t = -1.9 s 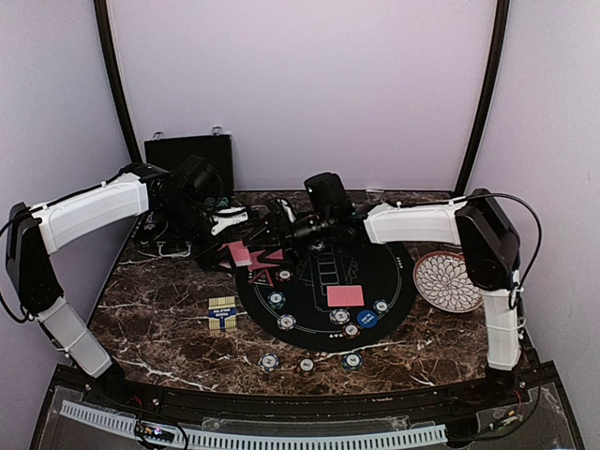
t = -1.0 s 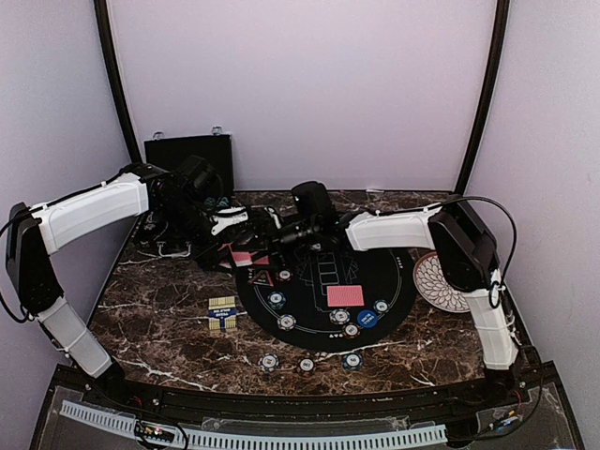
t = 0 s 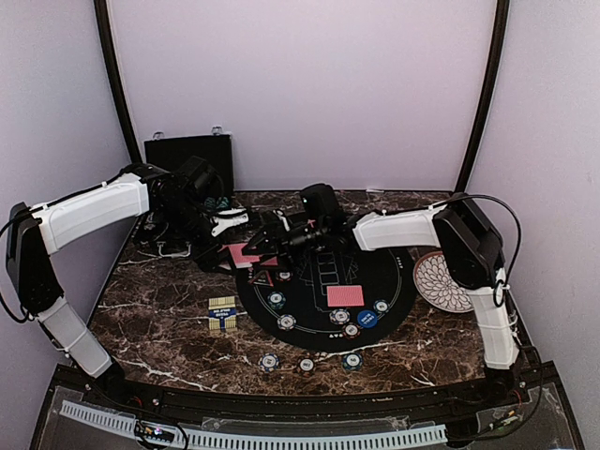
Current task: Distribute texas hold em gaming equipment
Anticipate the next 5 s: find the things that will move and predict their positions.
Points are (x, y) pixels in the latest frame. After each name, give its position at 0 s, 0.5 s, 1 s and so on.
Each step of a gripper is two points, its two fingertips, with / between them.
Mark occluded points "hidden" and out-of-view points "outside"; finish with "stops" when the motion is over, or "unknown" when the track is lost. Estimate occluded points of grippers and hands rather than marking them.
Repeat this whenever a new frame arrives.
red-backed playing card: (240, 253) (240, 253) (239, 252) (239, 252) (241, 251) (249, 248) (282, 260) (321, 276) (348, 291) (352, 297) (352, 298)
robot's right gripper: (245, 253)/(255, 267) (247, 248)/(254, 258) (251, 254)/(255, 260) (256, 255)/(257, 256) (257, 253)/(257, 254) (266, 249)/(266, 249) (299, 246)/(299, 246) (341, 265)/(341, 266) (364, 291)/(365, 291) (369, 271)/(381, 275) (336, 277)/(345, 279)

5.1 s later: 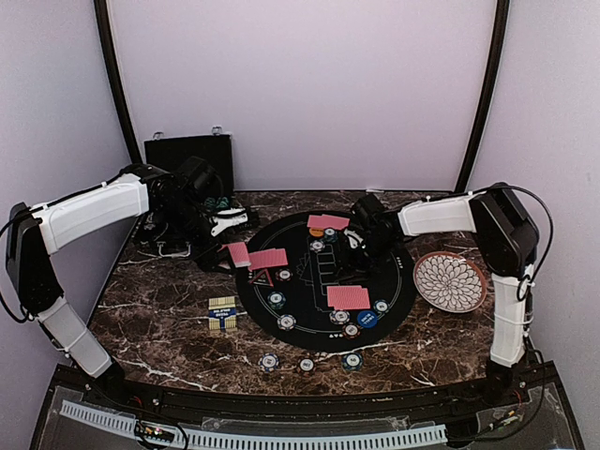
red-backed playing card: (352, 298) (352, 307) (352, 312) stops
red-backed playing card: (345, 295) (345, 304) (345, 309) stops
blue small blind button: (367, 319) (369, 329) (371, 335) stops
robot's right gripper: (334, 278)/(342, 280) (341, 290)/(347, 291) (348, 298)/(354, 299) (328, 254)/(358, 259) (327, 247)/(352, 266) (300, 241)/(324, 264) (263, 233)/(282, 252) (247, 245)/(263, 263) (232, 248)/(246, 265) (231, 253)/(243, 269) (247, 249)/(256, 262)

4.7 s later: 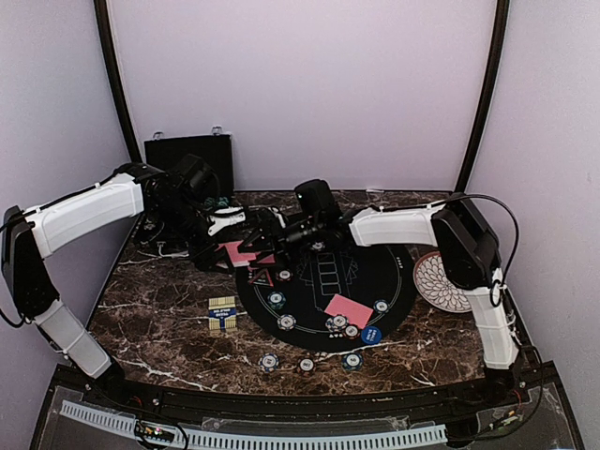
red-backed card with red pips: (236, 251) (238, 250) (238, 249) (238, 248) (237, 248) (237, 248) (259, 242) (326, 224) (334, 236) (338, 250) (339, 257)
robot's right gripper: (242, 250)/(252, 265) (250, 248)/(257, 258) (252, 249)/(254, 252) (253, 246)/(253, 247) (250, 244)/(252, 248) (249, 250)/(250, 253) (268, 248)/(269, 248) (336, 223)/(336, 223) (361, 230)/(361, 230) (342, 250)/(342, 250) (315, 266)/(322, 263)

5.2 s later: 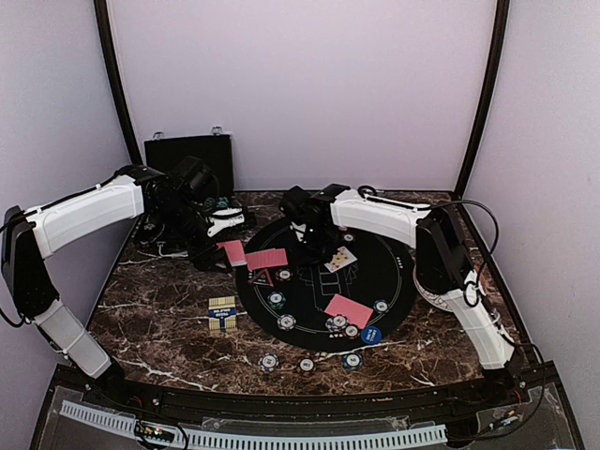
red-backed playing card: (352, 312) (352, 312) (352, 312) (352, 312) (352, 312) (352, 312) (352, 312) (352, 312) (353, 313) (355, 315) (357, 323)
red-backed playing card: (345, 309) (345, 309) (345, 309) (345, 309) (345, 309) (345, 309) (345, 309) (345, 309) (346, 310) (348, 313) (351, 323)
red-backed card with red pips: (338, 259) (338, 259) (337, 259) (331, 257) (329, 254) stops
blue and white poker chip: (339, 321) (339, 321) (339, 321) (339, 321) (339, 321) (339, 321) (339, 321) (339, 321) (339, 321) (338, 323) (340, 335)
blue and white poker chip: (335, 323) (335, 323) (335, 323) (335, 323) (335, 323) (335, 323) (335, 323) (335, 323) (334, 325) (333, 329) (333, 342)
red and black poker chip: (352, 331) (352, 331) (352, 331) (352, 331) (352, 331) (352, 331) (352, 331) (352, 331) (352, 331) (352, 331) (352, 344)
robot's right gripper: (305, 268)/(316, 265) (339, 247)/(357, 252) (336, 259)/(351, 268) (323, 258)/(336, 267) (311, 256)/(323, 265) (314, 248)/(327, 258) (341, 242)/(354, 252) (334, 247)/(346, 256) (335, 263)/(349, 271) (326, 294)/(341, 300) (328, 306)/(345, 311)

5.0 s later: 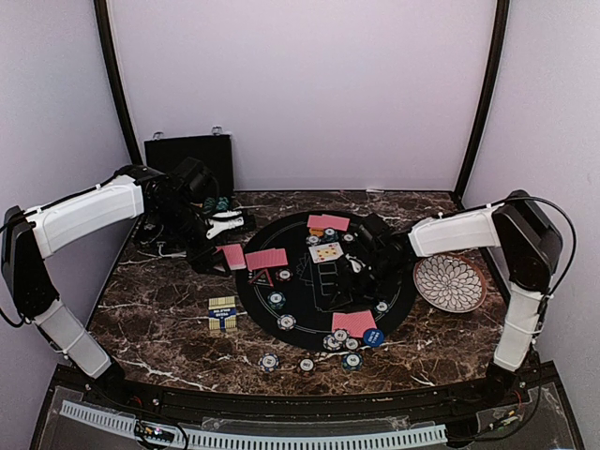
red-backed card with black pips: (230, 255) (231, 256) (231, 256) (232, 256) (233, 255) (239, 254) (240, 253) (240, 252) (240, 250) (269, 235) (306, 234)
robot's right gripper: (328, 306)/(345, 311) (282, 250)/(300, 265) (247, 250)/(261, 268) (231, 249)/(244, 268) (229, 257)/(242, 273) (242, 254)/(254, 267) (250, 251)/(257, 261) (252, 251)/(255, 256) (251, 251)/(251, 251) (283, 235)/(283, 235) (330, 230)/(330, 230)

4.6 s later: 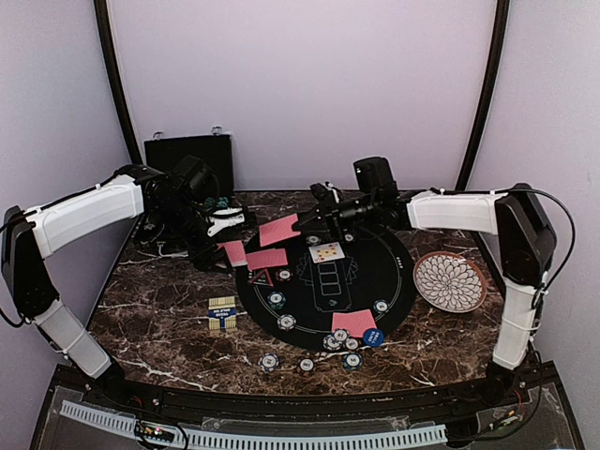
red-backed card with black pips: (279, 230) (313, 235) (347, 241) (350, 250) (341, 259) (335, 265) stops
robot's right gripper: (294, 229)/(294, 230) (337, 227)/(337, 227) (365, 230)/(365, 230) (349, 250)/(349, 250) (329, 264)/(333, 261) (307, 274)/(320, 270) (332, 268)/(345, 269) (327, 278)/(336, 280) (318, 273)/(327, 275) (339, 240)/(349, 245) (349, 253)/(359, 258)

